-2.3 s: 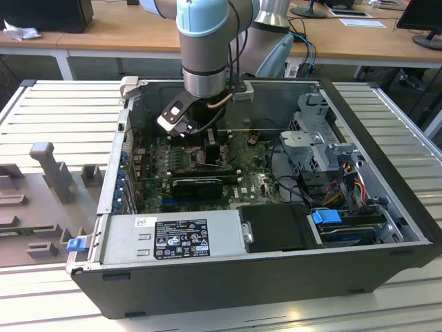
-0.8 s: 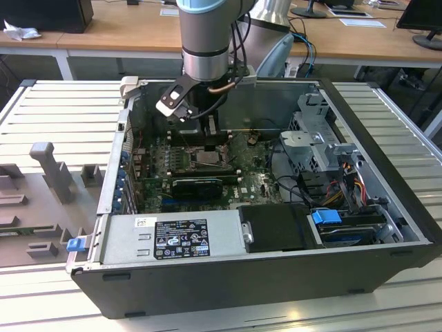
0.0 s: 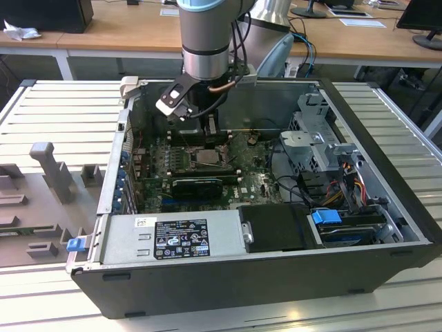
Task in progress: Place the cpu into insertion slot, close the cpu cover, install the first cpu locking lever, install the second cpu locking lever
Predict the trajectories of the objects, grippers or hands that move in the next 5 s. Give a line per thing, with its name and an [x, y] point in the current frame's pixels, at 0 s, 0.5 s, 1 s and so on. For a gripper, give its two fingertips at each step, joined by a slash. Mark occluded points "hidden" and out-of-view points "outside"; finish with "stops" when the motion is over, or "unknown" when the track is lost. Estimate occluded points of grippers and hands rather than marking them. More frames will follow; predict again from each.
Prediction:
gripper: [209, 148]/[209, 148] [209, 148]/[209, 148] [209, 147]/[209, 147] [210, 146]/[210, 146] [211, 146]/[211, 146] [213, 147]/[213, 147] [214, 145]/[214, 145] [216, 141]/[216, 141] [218, 141]/[218, 140] [220, 140]/[220, 140] [222, 139]/[222, 139]

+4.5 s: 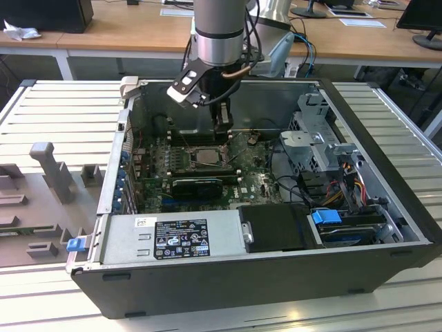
gripper: [220, 140]/[220, 140] [222, 139]/[222, 139] [224, 139]/[223, 139] [226, 138]/[226, 138] [226, 137]/[226, 137] [228, 137]/[228, 137] [232, 137]/[232, 137] [234, 137]/[234, 137] [236, 137]/[236, 137] [238, 137]/[238, 137] [239, 137]/[239, 136]

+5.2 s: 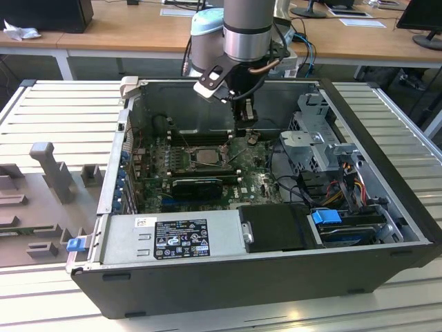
gripper: [240, 137]/[240, 136] [242, 137]/[242, 136] [244, 135]/[244, 134] [251, 135]/[251, 134] [255, 135]/[255, 135] [256, 135]/[256, 135] [259, 136]/[259, 136] [260, 138]/[260, 138] [253, 140]/[253, 140] [247, 141]/[247, 141] [244, 141]/[244, 141]

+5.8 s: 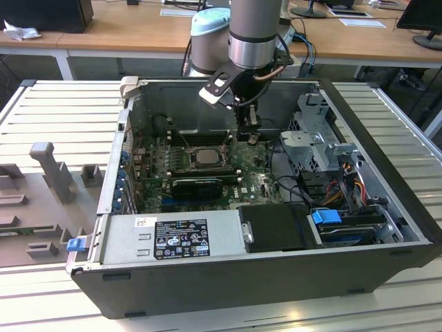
metal CPU socket cover: [228, 145] [227, 145] [227, 145] [226, 145] [226, 145] [225, 145] [225, 145] [224, 145] [221, 146] [218, 149] [214, 152]
gripper: [242, 141]/[242, 141] [241, 141]/[241, 141] [241, 141]/[241, 141] [240, 141]/[240, 141] [239, 141]/[239, 141] [238, 141]/[238, 141] [237, 141]/[237, 141] [236, 141]/[236, 141] [234, 141]/[234, 141] [226, 143]/[226, 143] [221, 147]/[221, 147]

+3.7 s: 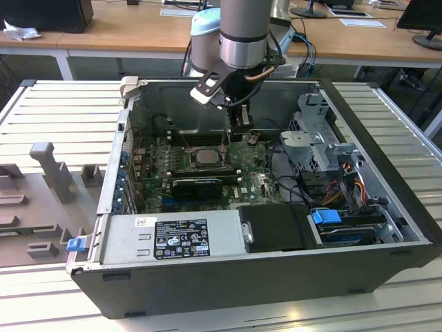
metal CPU socket cover: [224, 145] [220, 147] [216, 150] [212, 153] [209, 156] stops
gripper: [235, 141]/[235, 141] [232, 141]/[232, 141] [225, 145]/[225, 145] [216, 148]/[216, 148] [211, 148]/[211, 148] [207, 148]/[207, 148] [205, 148]/[205, 148] [205, 147]/[205, 147] [205, 145]/[205, 145] [206, 142]/[205, 142] [206, 137]/[206, 137]

